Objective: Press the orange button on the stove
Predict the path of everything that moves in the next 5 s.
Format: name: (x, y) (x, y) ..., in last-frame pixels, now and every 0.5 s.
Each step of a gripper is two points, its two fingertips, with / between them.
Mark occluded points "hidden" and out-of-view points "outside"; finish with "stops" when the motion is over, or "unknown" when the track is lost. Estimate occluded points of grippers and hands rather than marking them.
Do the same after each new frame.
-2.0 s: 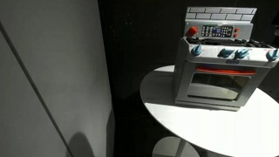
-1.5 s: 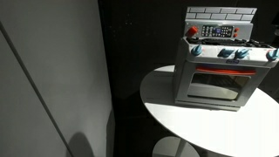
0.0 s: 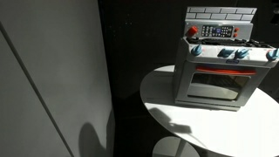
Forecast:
black robot gripper: (272, 24)/(277, 25) (270, 20)/(277, 22) (266, 21)/(277, 23) (266, 22)/(277, 24) (262, 20)/(277, 22) (256, 17)/(277, 19) (250, 19)/(277, 21) (246, 22)/(275, 23) (244, 24)/(273, 25) (243, 27)/(270, 29) (243, 29)/(267, 32)

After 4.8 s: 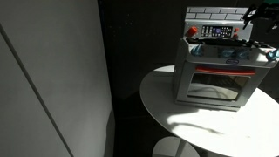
black robot gripper: (243, 29)/(268, 32) (242, 30)/(266, 32) (241, 30)/(265, 33) (241, 31)/(264, 33) (240, 31)/(264, 33) (240, 31)/(263, 33) (239, 31)/(262, 33) (238, 30)/(260, 33) stops

